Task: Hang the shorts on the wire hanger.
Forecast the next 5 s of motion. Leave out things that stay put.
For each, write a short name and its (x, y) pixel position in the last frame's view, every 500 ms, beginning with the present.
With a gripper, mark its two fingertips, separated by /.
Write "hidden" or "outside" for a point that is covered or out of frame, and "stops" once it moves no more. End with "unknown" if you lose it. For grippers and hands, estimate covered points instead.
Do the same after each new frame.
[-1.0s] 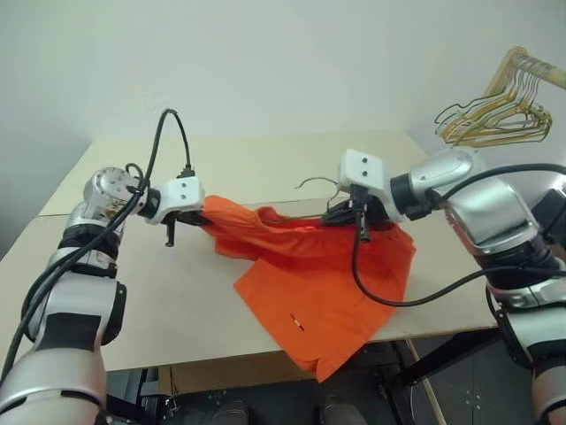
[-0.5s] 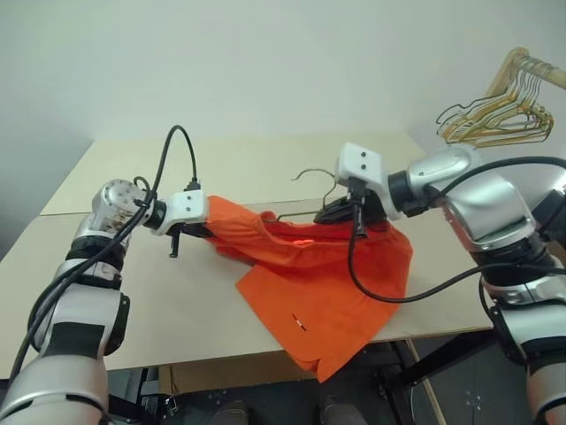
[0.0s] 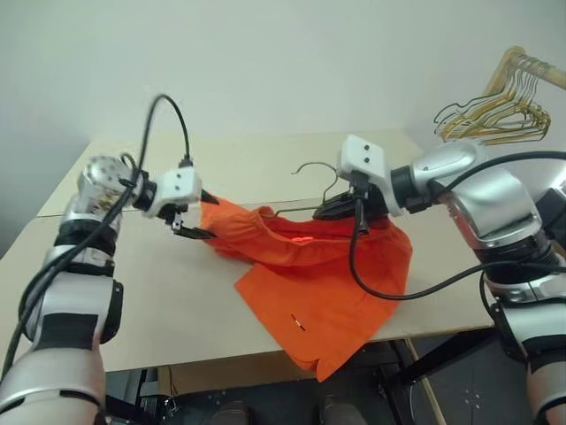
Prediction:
orange shorts: (317, 278) (315, 277) (315, 276) (317, 277) (313, 277) (313, 276) (314, 280) (335, 270) (368, 265) (396, 255) (433, 235)
gold wire hanger: (321, 209) (318, 206) (318, 206) (319, 207) (317, 209) (317, 206) (319, 210) (372, 193) (434, 195) (470, 183) (512, 164)
left gripper: (220, 203)/(218, 236) (271, 197)/(264, 234) (267, 220)/(265, 225) (265, 220)/(264, 225) (264, 221)/(262, 226) (263, 220)/(261, 225) (271, 203)/(263, 233) (257, 132)/(262, 178) (261, 119)/(284, 155) (290, 116)/(313, 158) (302, 97)/(323, 140)
right gripper: (314, 212)/(312, 217) (311, 210)/(310, 215) (311, 208)/(310, 212) (323, 197)/(319, 220) (378, 217)/(370, 255) (369, 234)/(366, 238) (370, 245)/(367, 250) (399, 251)/(397, 256) (439, 265)/(436, 268) (459, 253)/(457, 257) (491, 233)/(490, 237)

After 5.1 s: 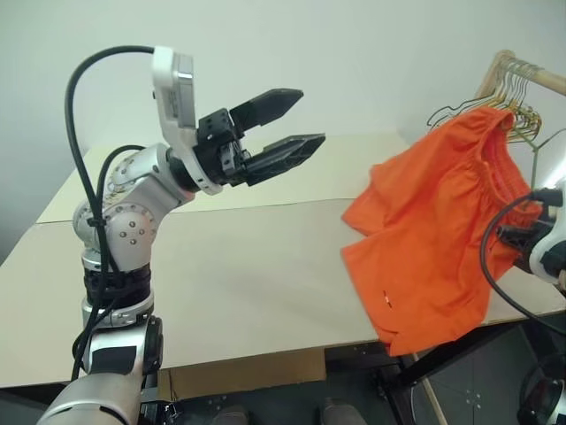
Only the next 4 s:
orange shorts: (440, 231) (475, 237) (510, 248) (524, 259) (526, 267) (522, 271) (518, 278) (514, 286) (522, 297)
left gripper: (304, 93)/(325, 136) (307, 98)/(327, 143) (310, 103)/(329, 149) (322, 112)/(339, 159) (325, 114)/(342, 163) (326, 115)/(344, 166) (294, 145)/(313, 192) (253, 182)/(273, 224) (231, 203)/(251, 243)
right gripper: (498, 228)/(496, 233) outside outside outside outside outside outside (393, 148)/(361, 177) (371, 171)/(346, 203)

